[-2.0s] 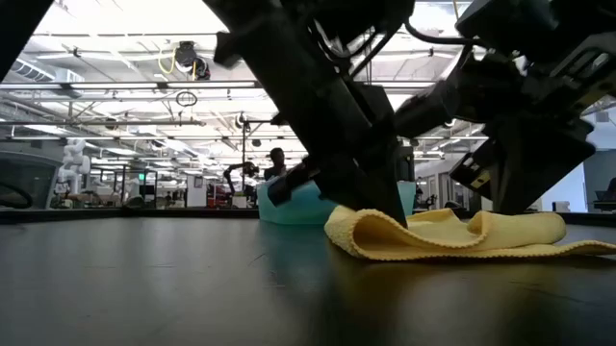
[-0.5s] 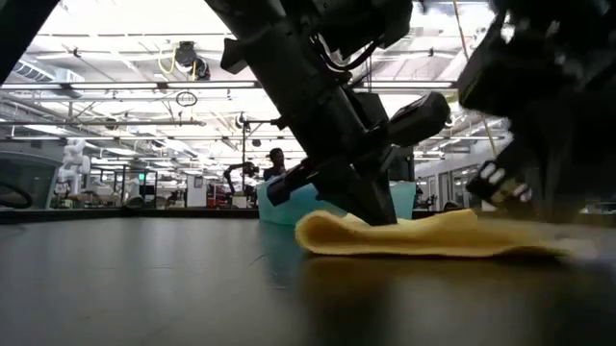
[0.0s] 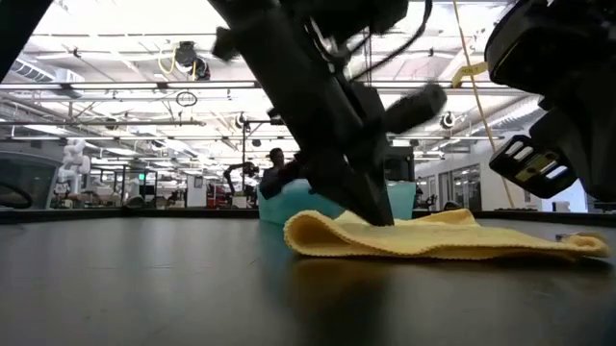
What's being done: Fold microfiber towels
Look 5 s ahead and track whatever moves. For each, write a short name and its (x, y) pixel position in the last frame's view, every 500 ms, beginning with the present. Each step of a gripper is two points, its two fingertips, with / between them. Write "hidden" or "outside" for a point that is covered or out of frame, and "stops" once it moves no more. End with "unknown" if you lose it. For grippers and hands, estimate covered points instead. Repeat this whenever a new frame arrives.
robot's left gripper: (389, 226)/(389, 226) (351, 179)/(351, 179) (348, 193)/(350, 192) (348, 192)/(351, 191) (354, 194)/(363, 191) (352, 211)/(361, 208) (353, 212)/(362, 209) (346, 215)/(355, 212) (346, 215)/(356, 212) (346, 215)/(356, 212) (352, 213)/(353, 213)
robot's right gripper: (607, 193)/(607, 193) (526, 168)/(526, 168) (482, 187)/(482, 187) (458, 181)/(464, 189) (451, 181)/(461, 191) (453, 182)/(463, 193) (468, 209)/(479, 219) (452, 219)/(463, 230) (434, 227)/(444, 236) (442, 235)/(442, 235) (441, 235)/(441, 235)

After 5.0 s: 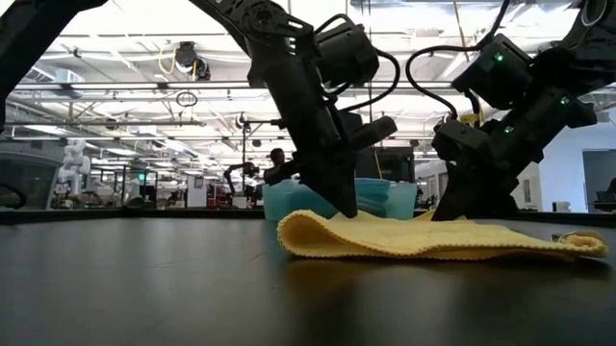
yellow microfiber towel: (433, 236) (433, 236) (433, 236) (433, 236) (433, 236) (434, 236) (449, 235) (448, 223) (435, 212) (435, 206) (435, 192)
teal plastic bin: (340, 202) (340, 202) (340, 202) (340, 202) (349, 202) (356, 202) stops
robot's left gripper: (352, 213)/(353, 213) (339, 211)/(340, 211) (343, 203)/(350, 201) (341, 203)/(359, 197) (343, 219)/(362, 214) (365, 214)/(368, 213) (366, 215)/(367, 215) (356, 177)/(356, 177) (352, 162)/(353, 162) (356, 153)/(356, 153) (365, 127)/(365, 127)
robot's right gripper: (441, 235)/(441, 235) (442, 229)/(442, 229) (441, 228)/(441, 228) (441, 228)/(441, 228) (441, 227)/(441, 227) (441, 228)/(441, 228) (446, 230)/(446, 230) (435, 204)/(435, 204) (434, 172)/(434, 172) (451, 162)/(451, 162) (476, 145)/(476, 145)

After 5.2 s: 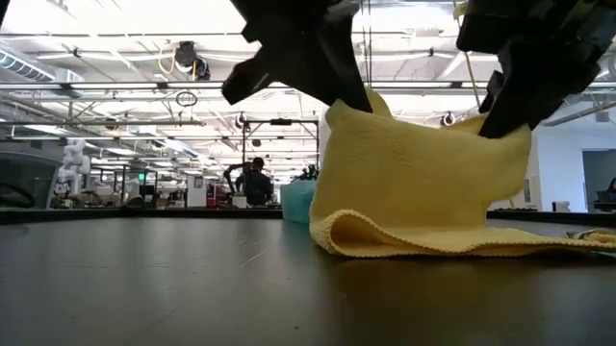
yellow microfiber towel: (435, 186) (449, 194) (455, 201) (465, 213) (470, 228) (466, 233) (464, 225) (462, 218) (470, 225) (470, 234) (470, 235)
robot's left gripper: (363, 119)/(363, 119) (353, 130)/(353, 130) (355, 175)/(355, 175) (360, 173)/(360, 173) (382, 247)/(384, 246) (370, 246)/(385, 238) (368, 131)/(381, 118) (348, 169)/(359, 162) (354, 169)/(364, 162) (360, 166)/(370, 161) (364, 171)/(373, 167)
robot's right gripper: (485, 141)/(485, 141) (535, 169)/(535, 169) (550, 174)/(550, 174) (579, 196)/(579, 196) (614, 232)/(614, 232) outside outside/(612, 262) (608, 210)/(581, 234) outside/(518, 36) (530, 102)/(513, 138) (522, 191)/(523, 217)

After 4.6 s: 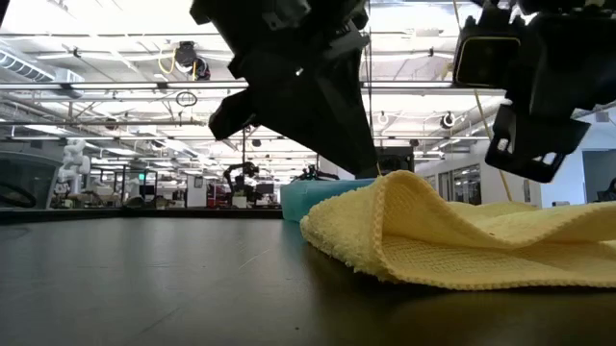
yellow microfiber towel: (470, 235) (470, 235) (472, 235) (474, 234) (469, 234) (490, 233) (502, 224) (509, 219) (515, 231) stops
robot's left gripper: (360, 168)/(370, 164) (364, 171)/(373, 167) (365, 171)/(374, 167) (365, 171)/(374, 167) (364, 171)/(374, 167) (365, 171)/(374, 167) (405, 146)/(414, 140) (424, 187)/(434, 181) (425, 185)/(434, 181) (424, 186)/(433, 182) (419, 189)/(427, 185)
robot's right gripper: (536, 116)/(522, 150) (530, 202)/(531, 228) (490, 203)/(493, 226) (458, 202)/(463, 223) (436, 202)/(439, 212) (488, 196)/(488, 196) (511, 211)/(511, 211) (513, 174)/(513, 174) (539, 205)/(539, 206) (560, 198)/(550, 210) (526, 208)/(519, 222)

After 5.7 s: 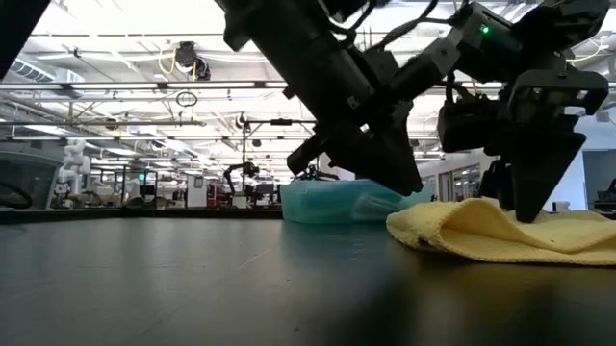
yellow microfiber towel: (515, 233) (516, 233) (517, 233) (518, 234) (518, 234) (516, 229) (502, 216) (437, 178) (375, 150) (332, 139) (308, 132)
robot's left gripper: (411, 189)/(419, 185) (373, 222)/(379, 219) (389, 213)/(408, 198) (371, 217)/(398, 189) (395, 233)/(428, 206) (400, 236)/(431, 217) (420, 213)/(421, 212) (387, 139)/(388, 139) (343, 86)/(343, 86) (324, 97)/(324, 97) (310, 94)/(310, 94)
robot's right gripper: (542, 240)/(531, 253) (542, 242)/(532, 254) (543, 242)/(533, 255) (542, 243)/(533, 255) (540, 242)/(532, 255) (525, 247)/(524, 250) (502, 219)/(502, 219) (441, 126)/(441, 126) (380, 71)/(380, 71) (339, 89)/(339, 89) (321, 96)/(321, 96)

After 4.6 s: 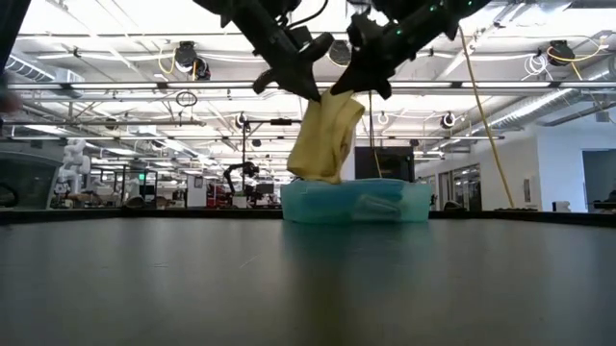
yellow microfiber towel: (323, 136) (304, 131) (303, 133) (311, 148) (329, 159) (339, 165) (348, 170) (349, 172) (352, 177) stops
robot's left gripper: (320, 100)/(320, 100) (308, 93)/(308, 93) (310, 87)/(310, 87) (311, 107)/(312, 107) (334, 119)/(334, 119) (341, 145)/(341, 145) (342, 131)/(344, 129) (321, 103)/(325, 101) (317, 72)/(321, 69) (302, 76)/(307, 74) (302, 73)/(307, 71)
robot's right gripper: (333, 93)/(333, 93) (315, 94)/(315, 94) (305, 89)/(305, 89) (325, 130)/(325, 130) (350, 150)/(350, 150) (370, 167)/(370, 167) (379, 181)/(384, 183) (378, 154)/(385, 158) (364, 104)/(370, 110) (334, 168)/(338, 173) (357, 160)/(356, 158)

